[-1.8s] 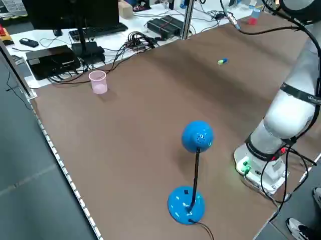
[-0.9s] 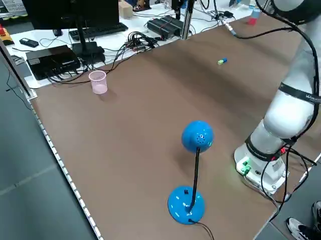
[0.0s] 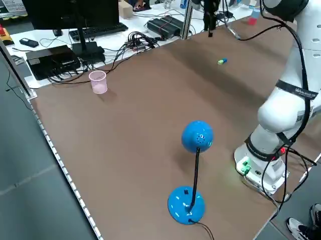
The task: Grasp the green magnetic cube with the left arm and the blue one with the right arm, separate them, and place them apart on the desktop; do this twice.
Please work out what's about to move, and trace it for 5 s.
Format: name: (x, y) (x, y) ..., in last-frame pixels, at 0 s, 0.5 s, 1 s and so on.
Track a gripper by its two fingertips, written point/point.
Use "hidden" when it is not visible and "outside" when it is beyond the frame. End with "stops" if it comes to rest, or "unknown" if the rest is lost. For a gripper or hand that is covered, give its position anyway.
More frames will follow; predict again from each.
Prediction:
left gripper: (206, 31)/(211, 37) (215, 42)/(225, 48) (216, 48)/(226, 54) (215, 53)/(224, 59) (214, 57)/(223, 64) (214, 59)/(222, 64) (215, 60)/(222, 65) (217, 62)/(222, 65) (218, 63)/(222, 65) (217, 63)/(221, 65) (213, 62)/(216, 64)
right gripper: outside outside outside outside (227, 47)/(233, 51) (226, 52)/(232, 55) (224, 56)/(230, 59) (224, 58)/(228, 61) stops

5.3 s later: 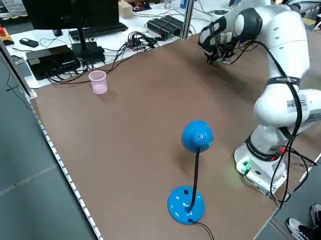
left gripper: (208, 61)/(211, 64) (192, 53)/(195, 56) (200, 52)/(205, 56) (209, 51)/(216, 57) (213, 52)/(221, 59) (214, 55)/(222, 61) (215, 57)/(223, 64) (216, 59)/(223, 64) (217, 59)/(223, 64) (218, 60)/(222, 64) (219, 61)/(223, 64)

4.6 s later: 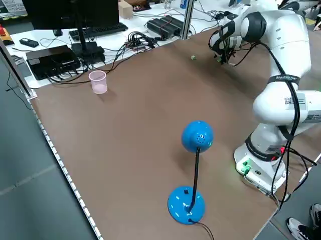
left gripper: (218, 60)/(222, 64) (219, 61)/(224, 65) (221, 63)/(225, 66) (223, 64)/(226, 67) (241, 72)/(245, 75) (260, 79)/(264, 82) (264, 79)/(270, 82) (248, 67)/(256, 71) (232, 56)/(242, 59) (223, 52)/(233, 57) (219, 54)/(229, 60)
right gripper: (221, 57)/(224, 59) (221, 57)/(224, 60) (220, 57)/(224, 60) (220, 57)/(224, 60) (223, 51)/(229, 56) (227, 45)/(235, 51) (229, 42)/(238, 48) (231, 42)/(239, 48) (232, 43)/(240, 48) (232, 45)/(239, 49) (230, 47)/(237, 51)

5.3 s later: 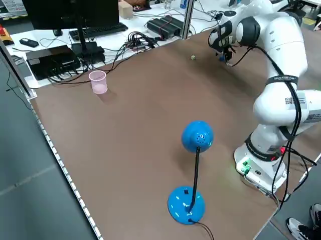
blue magnetic cube: (222, 58) (222, 58) (222, 58) hidden hidden hidden hidden hidden hidden (239, 53) hidden
left gripper: (217, 56)/(226, 62) (218, 58)/(225, 63) (219, 59)/(224, 63) (219, 59)/(222, 62) (219, 58)/(222, 60) (220, 56)/(223, 59) (221, 54)/(224, 57) (221, 54)/(224, 56) (221, 54)/(224, 56) (220, 54)/(223, 56) (227, 57)/(230, 59)
right gripper: (229, 49)/(236, 53) (228, 49)/(235, 53) (228, 50)/(235, 54) (228, 50)/(235, 54) (227, 50)/(234, 53) (228, 51)/(234, 53) (229, 52)/(235, 52) (231, 53)/(236, 52) (234, 53)/(238, 54) (237, 53)/(240, 55) (248, 54)/(252, 57)

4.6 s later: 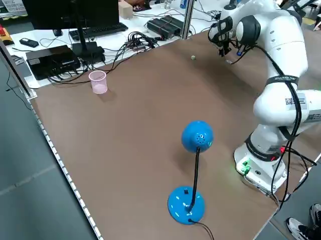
blue magnetic cube: (239, 53) hidden hidden hidden (242, 62) (242, 62) (242, 62) (241, 60) (240, 59) (240, 58) (233, 49)
left gripper: (220, 55)/(223, 56) (228, 57)/(231, 59) (236, 60)/(240, 62) (234, 47)/(239, 52) (229, 31)/(236, 39) (215, 18)/(220, 24) (198, 6)/(200, 8) (193, 7)/(195, 9) (188, 8)/(190, 10) (184, 8)/(185, 11) (183, 9)/(184, 11)
right gripper: (237, 53)/(241, 55) (250, 54)/(255, 57) (263, 55)/(269, 60) (268, 54)/(274, 58) (272, 52)/(278, 56) (263, 54)/(270, 55) (250, 58)/(258, 55) (246, 58)/(253, 55) (242, 57)/(247, 55) (237, 56)/(241, 56) (231, 48)/(234, 48)

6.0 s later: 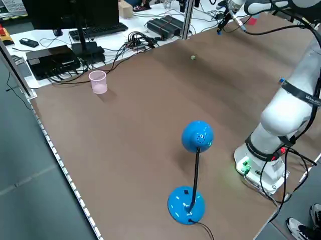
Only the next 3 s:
blue magnetic cube: (219, 33) (217, 41) stops
right gripper: (217, 32)/(221, 31) (218, 32)/(222, 29) (228, 19)/(232, 16) outside outside outside outside

